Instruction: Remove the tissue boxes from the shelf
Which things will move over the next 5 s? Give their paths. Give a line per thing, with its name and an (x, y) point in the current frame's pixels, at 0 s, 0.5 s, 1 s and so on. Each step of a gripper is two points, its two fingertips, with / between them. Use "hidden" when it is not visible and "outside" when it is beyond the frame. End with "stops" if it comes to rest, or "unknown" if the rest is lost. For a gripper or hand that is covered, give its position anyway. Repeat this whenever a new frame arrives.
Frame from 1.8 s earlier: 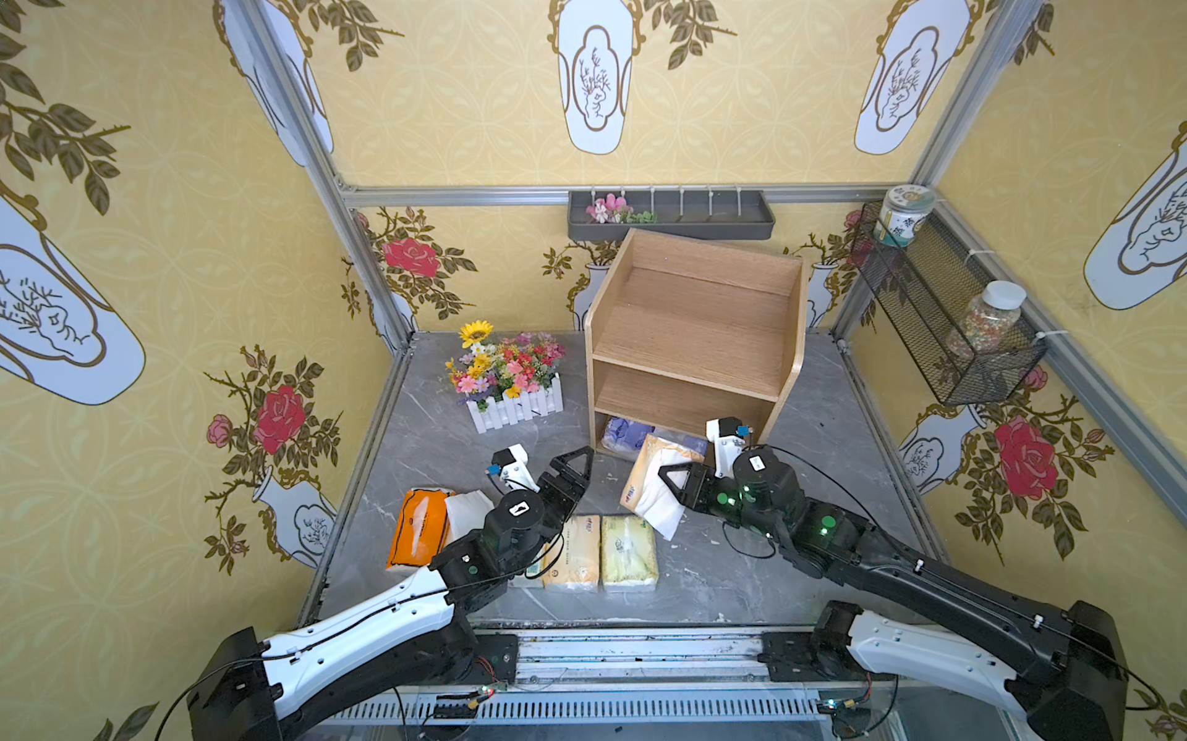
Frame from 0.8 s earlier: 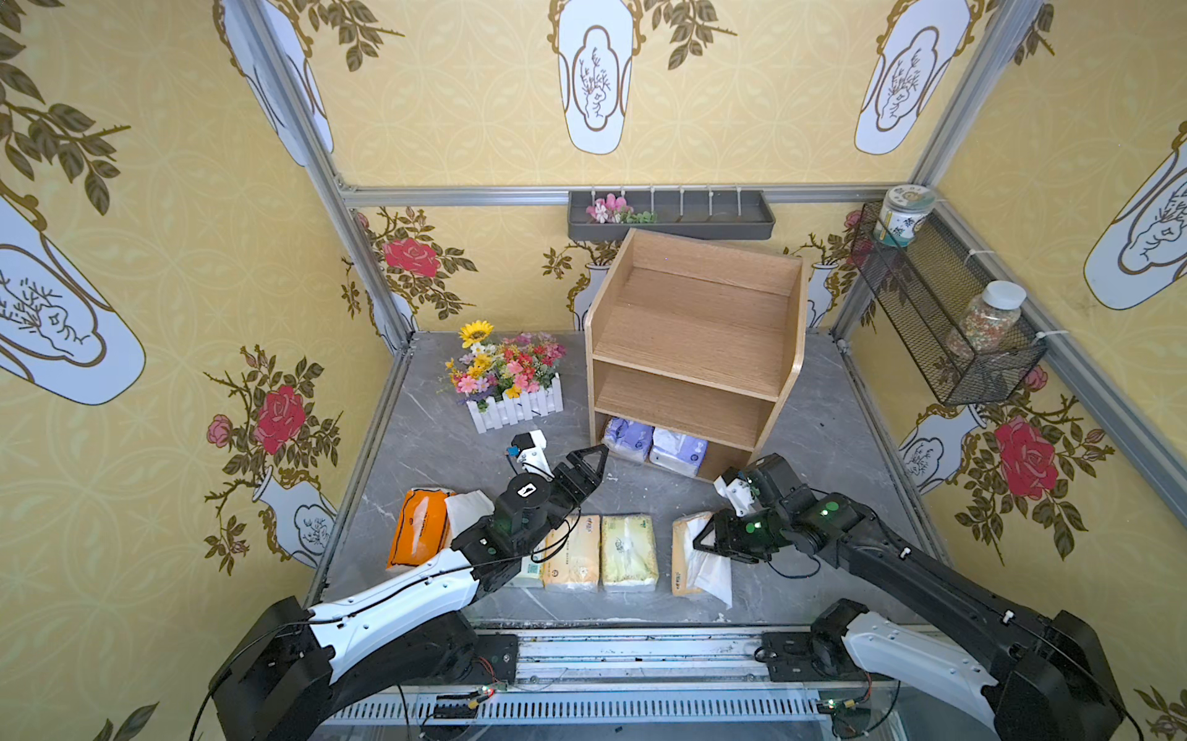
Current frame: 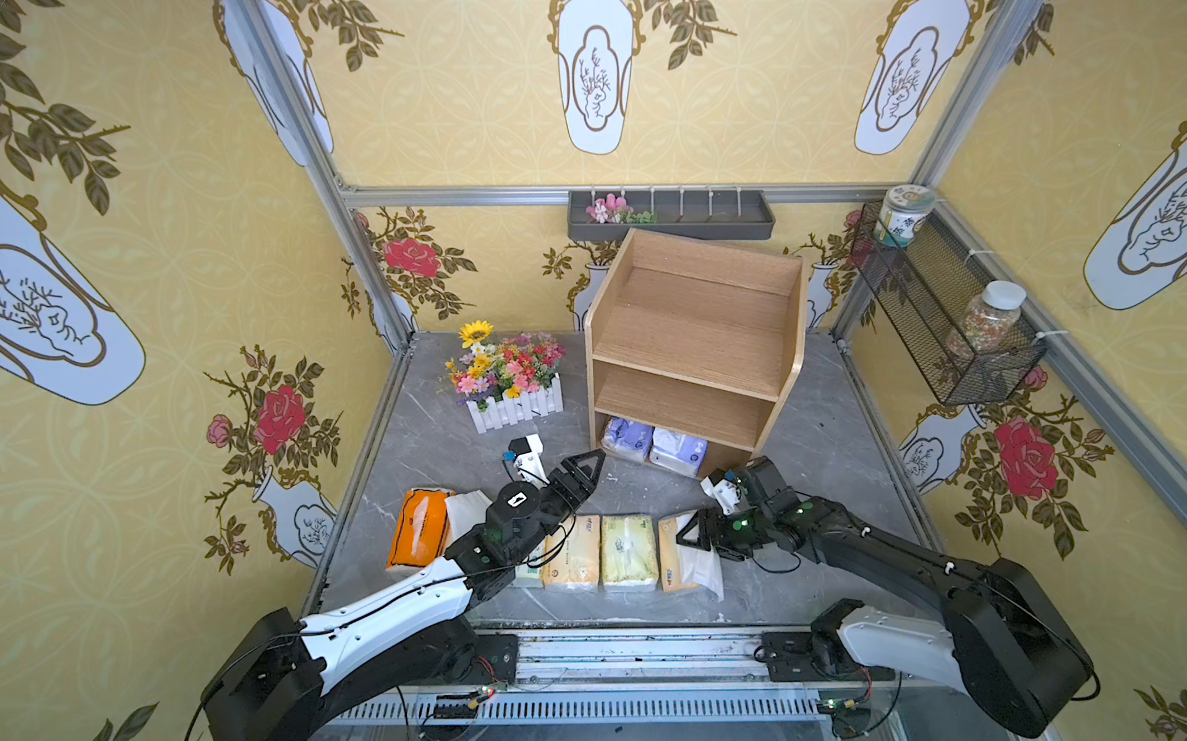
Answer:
beige tissue pack with white tissue: (688, 554) (688, 553) (682, 554) (666, 557) (657, 558) stops
yellow-green tissue pack: (629, 550) (629, 550) (626, 551) (615, 551) (605, 550) stops
robot's left gripper: (593, 467)/(606, 452) (597, 465)/(609, 450) (602, 464)/(615, 449) (599, 463)/(611, 449) (597, 467)/(609, 452) (624, 470)/(638, 455) (656, 477)/(664, 465) (658, 466)/(668, 451) (657, 463)/(666, 450) (663, 460)/(669, 451) (666, 457)/(667, 455)
robot's right gripper: (677, 538)/(697, 545) (693, 529)/(724, 537) (685, 555)/(707, 557) (669, 558)/(689, 559) (654, 552)/(682, 552) (703, 528)/(743, 527) (736, 514)/(776, 514) stops

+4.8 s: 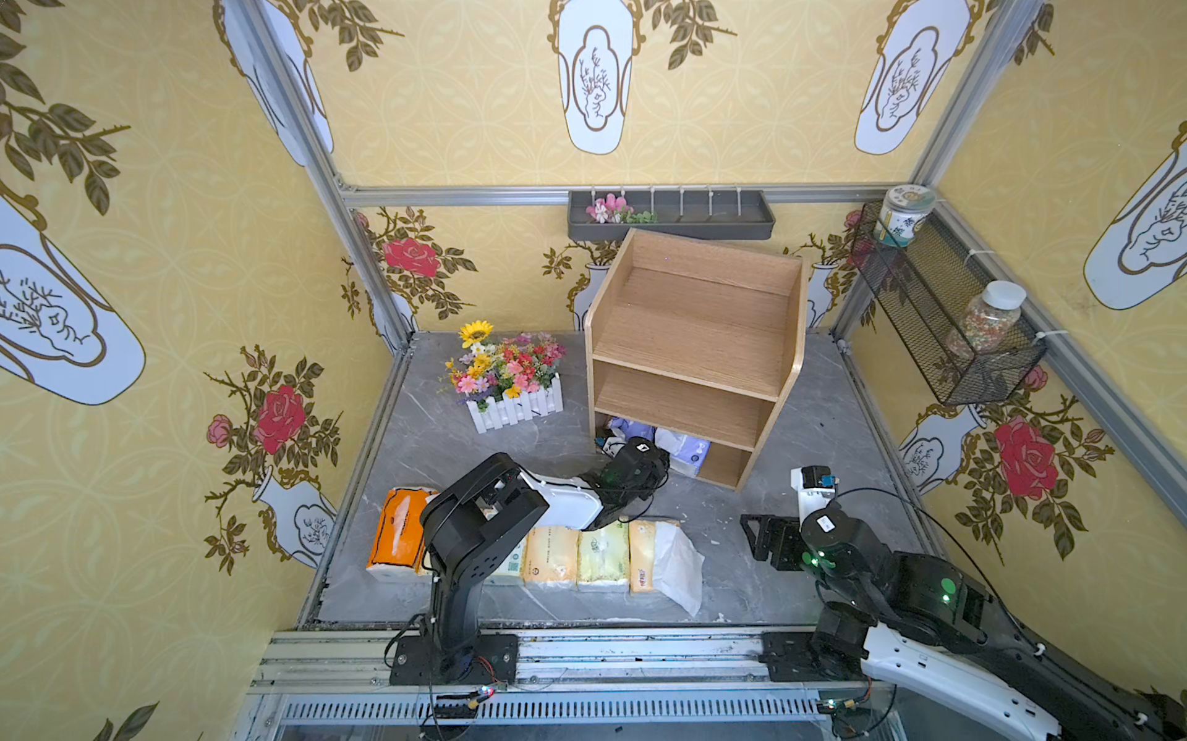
purple tissue pack with white tissue: (681, 448) (674, 452) (672, 458) (676, 460) (679, 462) (679, 463) (674, 464) (671, 466) (671, 474) (700, 513) (712, 543)
robot's left gripper: (667, 456)/(669, 452) (663, 457)/(663, 456) (654, 476)/(654, 475) (658, 480)/(658, 480) (661, 479)/(661, 478) (661, 479)/(661, 478) (659, 479)/(659, 478) (647, 482)/(651, 463) (614, 457)/(621, 446) (608, 445)/(620, 435) (603, 453)/(613, 442)
robot's right gripper: (743, 519)/(782, 520) (728, 515)/(767, 518) (681, 496)/(718, 508) (677, 492)/(702, 516) (681, 480)/(697, 507) (681, 469)/(690, 496) (680, 470)/(686, 489) (682, 471)/(685, 480) (687, 482)/(695, 489) (721, 522)/(735, 524) (731, 553)/(746, 554)

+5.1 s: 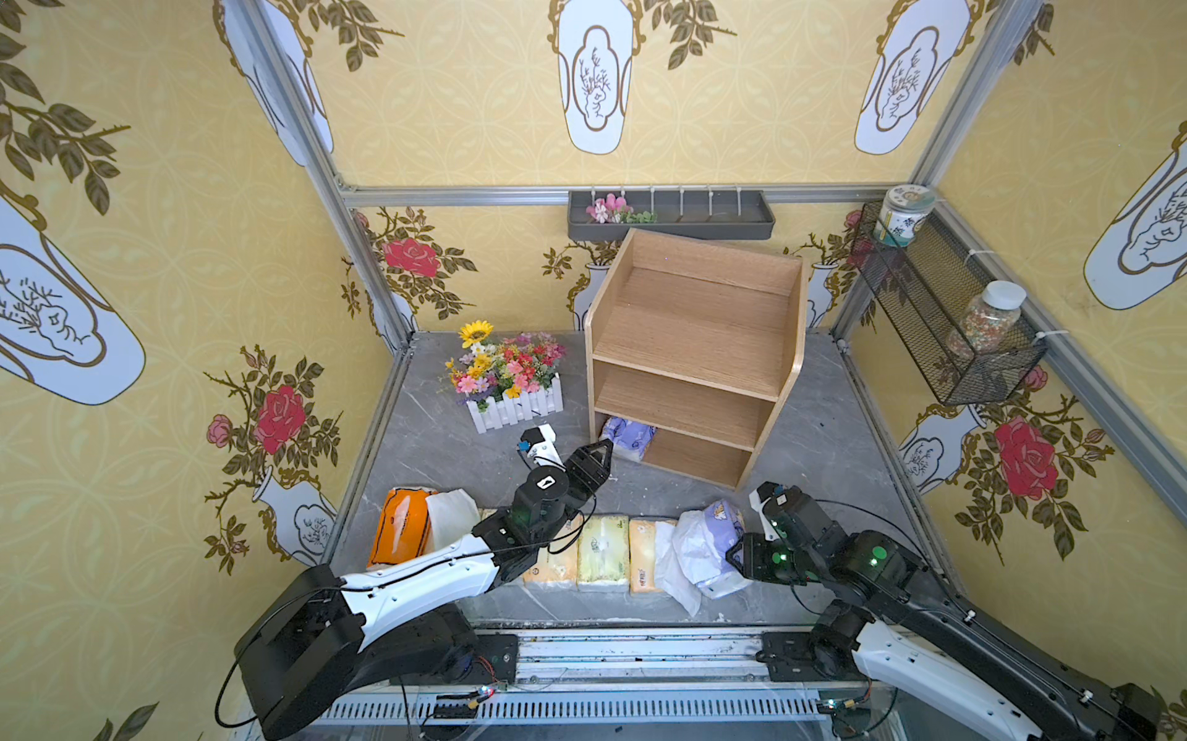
robot's left gripper: (603, 453)/(613, 442) (603, 455)/(613, 443) (603, 459)/(612, 447) (601, 465)/(609, 453) (608, 467)/(616, 454) (625, 478)/(633, 463) (626, 468)/(632, 453) (621, 465)/(627, 447) (622, 457)/(628, 444) (623, 456)/(623, 456) (618, 460)/(618, 459)
robot's right gripper: (728, 556)/(744, 558) (714, 557)/(751, 564) (721, 537)/(766, 548) (694, 535)/(733, 540) (683, 548)/(718, 549) (724, 524)/(768, 534) (735, 521)/(779, 533) (737, 519)/(780, 530) (737, 520)/(780, 529) (737, 520)/(781, 530) (724, 523)/(767, 534)

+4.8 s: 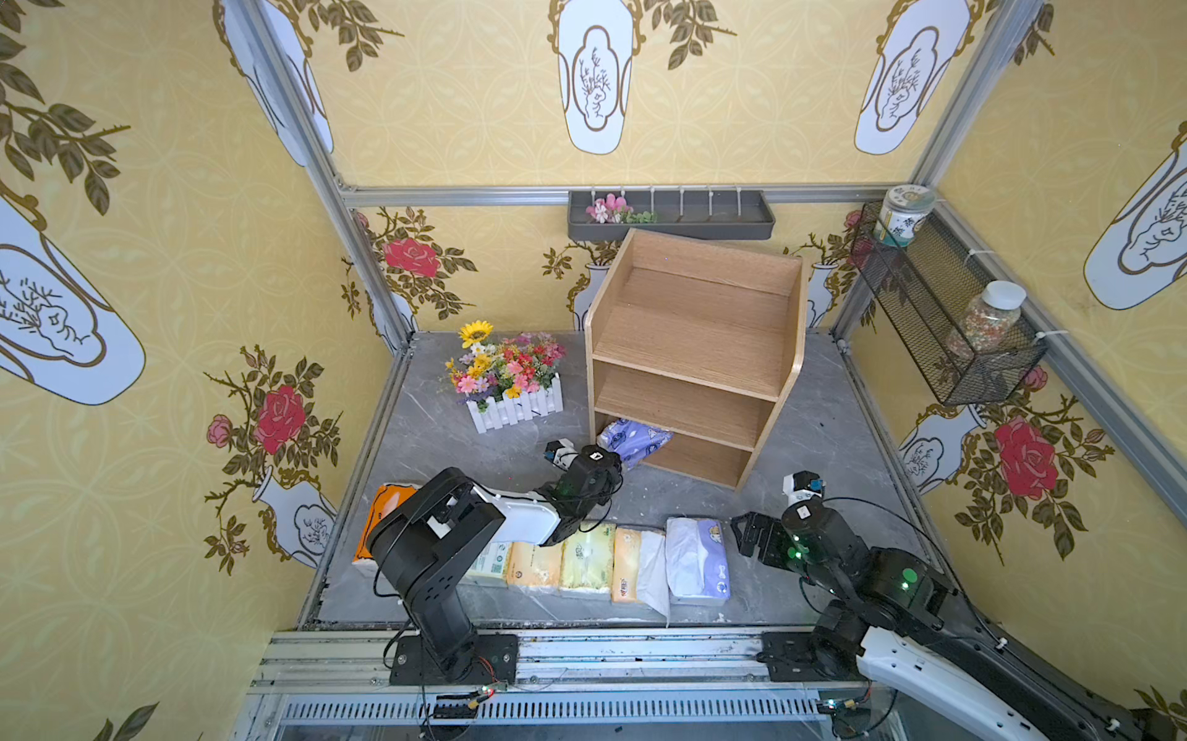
purple tissue pack: (632, 441) (636, 446) (633, 460) (638, 467) (642, 469) (638, 465) (632, 469) (615, 475) (584, 477) (571, 475) (571, 477)
robot's left gripper: (619, 455)/(619, 455) (619, 463)/(619, 463) (612, 480)/(612, 480) (614, 489)/(614, 489) (621, 493)/(621, 492) (619, 496)/(619, 495) (613, 505)/(616, 486) (552, 490)/(567, 469) (532, 489)/(546, 470) stops
robot's right gripper: (734, 522)/(777, 533) (707, 517)/(745, 531) (674, 502)/(707, 517) (655, 493)/(682, 512) (648, 473)/(666, 493) (651, 463)/(658, 473) (649, 461)/(653, 465) (620, 471)/(626, 473) (591, 469)/(596, 470) (576, 470)/(584, 471) (572, 464)/(610, 466)

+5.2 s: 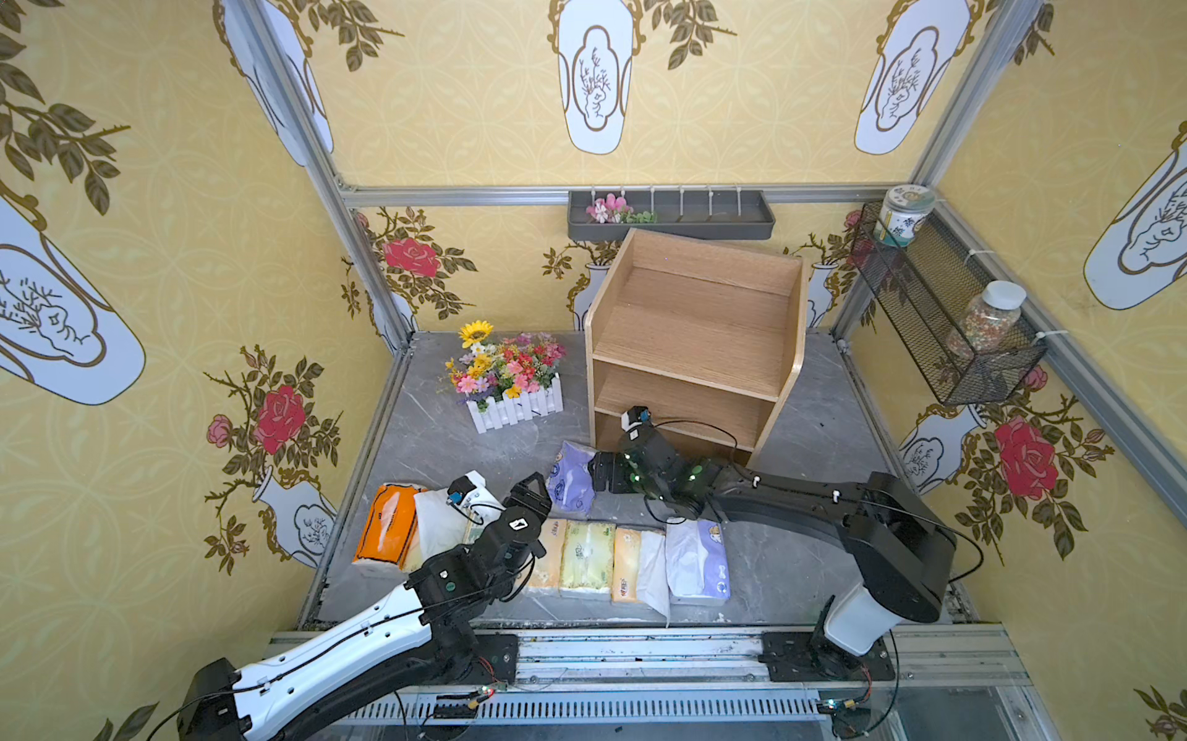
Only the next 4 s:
robot's left gripper: (529, 493)/(543, 475) (512, 475)/(538, 448) (520, 470)/(548, 443) (498, 459)/(524, 430) (484, 464)/(512, 434) (470, 460)/(505, 433) (442, 432)/(486, 411) (433, 457)/(478, 441) (434, 462)/(478, 448)
robot's right gripper: (590, 465)/(630, 465) (661, 493)/(706, 488) (753, 505)/(807, 519) (808, 461)/(853, 494) (799, 452)/(845, 471) (780, 447)/(826, 458) (770, 438)/(815, 443) (775, 458)/(820, 465) (774, 445)/(818, 452)

